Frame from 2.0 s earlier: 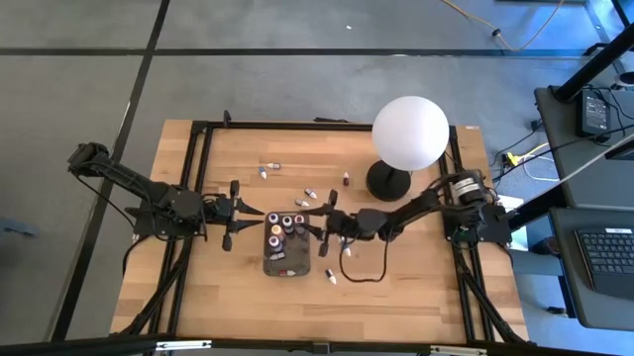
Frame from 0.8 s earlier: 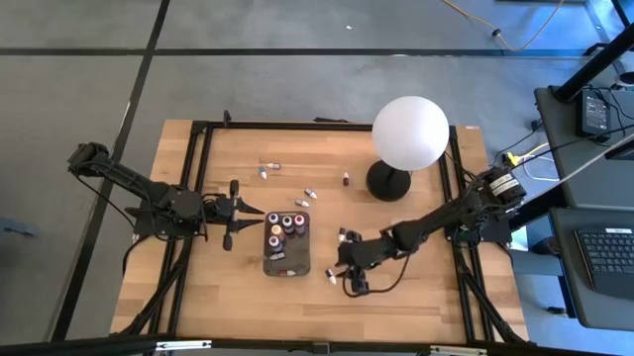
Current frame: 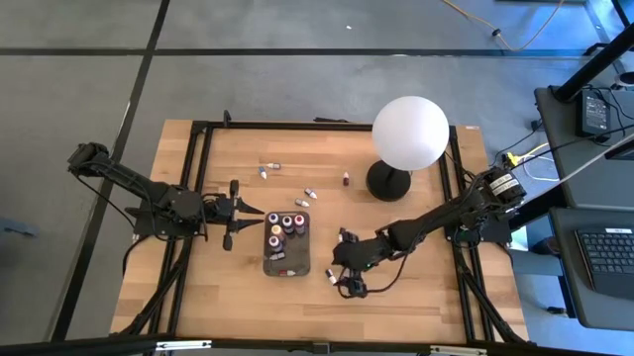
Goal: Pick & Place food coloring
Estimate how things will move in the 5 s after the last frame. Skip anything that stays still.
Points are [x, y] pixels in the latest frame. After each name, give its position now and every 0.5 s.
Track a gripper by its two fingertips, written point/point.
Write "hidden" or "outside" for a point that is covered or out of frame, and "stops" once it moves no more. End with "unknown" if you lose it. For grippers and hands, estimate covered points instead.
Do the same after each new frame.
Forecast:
black food coloring bottle: [331, 276] [331, 276] hidden hidden hidden hidden hidden [289, 262] [285, 260] [283, 261] [279, 263]
robot's right gripper: [335, 285]/[334, 264] [327, 284]/[332, 265] [330, 282]/[335, 263] [330, 282]/[335, 263] [332, 273]/[334, 262] [332, 267]/[332, 263] [313, 249]/[313, 244] [288, 265]/[287, 259] stops

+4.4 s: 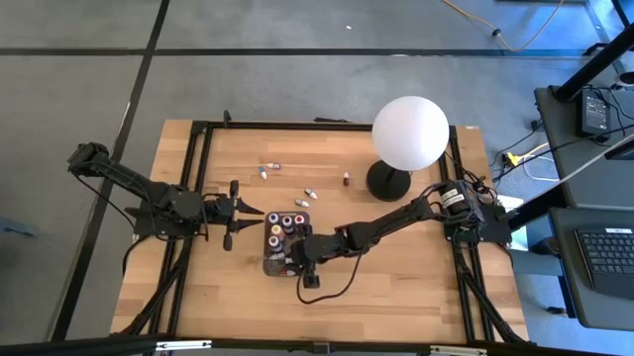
teal food coloring bottle: hidden hidden hidden hidden hidden hidden hidden hidden hidden [304, 250] [293, 262]
robot's right gripper: [287, 265]/[286, 258] [287, 269]/[286, 262] [297, 264]/[296, 257] [345, 248]/[347, 242] [344, 248]/[347, 242] [341, 248]/[347, 234] [342, 249]/[348, 238] [344, 250]/[348, 242] [344, 252]/[346, 248] [309, 253]/[310, 247] [292, 266]/[292, 260]

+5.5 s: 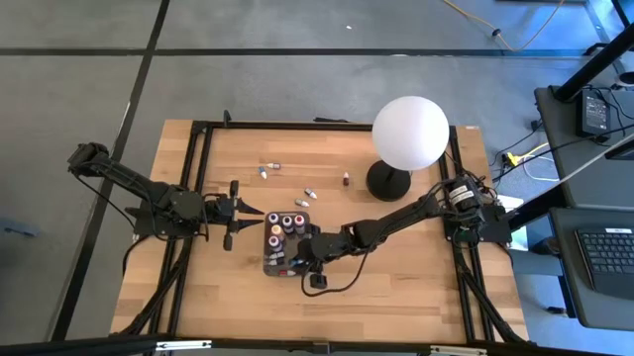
purple food coloring bottle: hidden hidden hidden hidden hidden [342, 235] [342, 237] [340, 237] [332, 235] [316, 243] [302, 260]
robot's right gripper: [295, 266]/[295, 261] [295, 269]/[294, 262] [295, 272]/[294, 265] [330, 260]/[329, 253] [345, 242]/[344, 229] [345, 238]/[341, 222] [346, 241]/[342, 228] [344, 239]/[342, 232] [336, 238]/[335, 233] [312, 244]/[311, 239] [303, 267]/[301, 261]

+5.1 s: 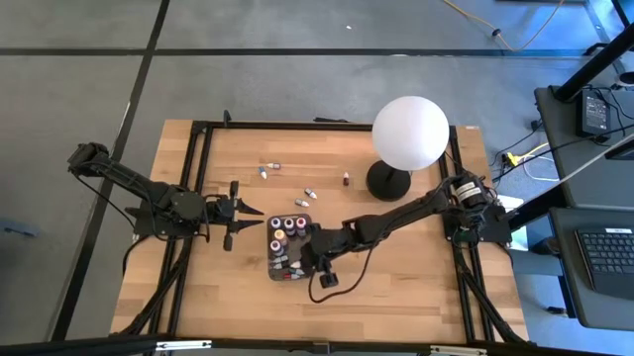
robot's right gripper: [303, 267]/[301, 262] [304, 269]/[302, 263] [305, 273]/[303, 265] [325, 249]/[325, 240] [333, 223]/[336, 214] [339, 194]/[351, 185] [341, 183]/[354, 176] [337, 185]/[350, 178] [339, 184]/[347, 179] [334, 193]/[337, 190] [316, 219]/[318, 215]

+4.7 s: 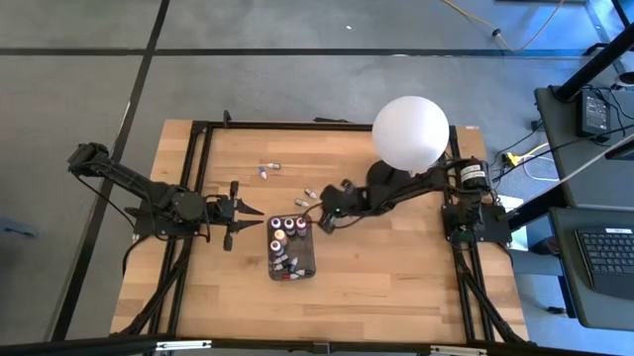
brown food coloring bottle: hidden hidden [318, 257] [308, 259] [306, 260] [305, 260] [304, 261] stops
robot's left gripper: [264, 215]/[263, 221] [264, 215]/[263, 221] [264, 215]/[263, 221] [264, 215]/[263, 221] [264, 215]/[263, 221] [264, 215]/[263, 221] [264, 215]/[263, 221] [264, 215]/[263, 221] [264, 217]/[263, 223] [265, 204]/[265, 210] [258, 159]/[262, 162]
robot's right gripper: [322, 208]/[325, 204] [318, 215]/[320, 210] [314, 237]/[316, 232] [305, 268]/[305, 262] [304, 266]/[304, 260] [306, 265]/[306, 259] [306, 265]/[305, 260] [306, 266]/[305, 260] [315, 266]/[313, 255] [346, 250]/[345, 239] [346, 241]/[346, 231]

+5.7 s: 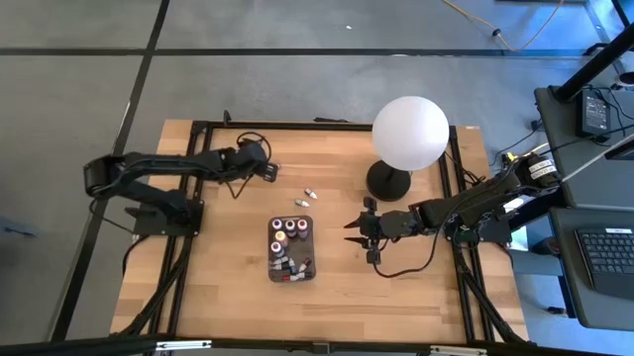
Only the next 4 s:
blue food coloring bottle: hidden hidden hidden hidden hidden [283, 206] [287, 240] [291, 268] hidden
robot's left gripper: [261, 161]/[265, 162] [258, 167]/[270, 169] [255, 173]/[266, 173] [257, 172]/[263, 173] [260, 176]/[265, 177] [272, 181]/[274, 183] [283, 241]/[282, 246] [290, 266]/[290, 271] [287, 268]/[288, 273]

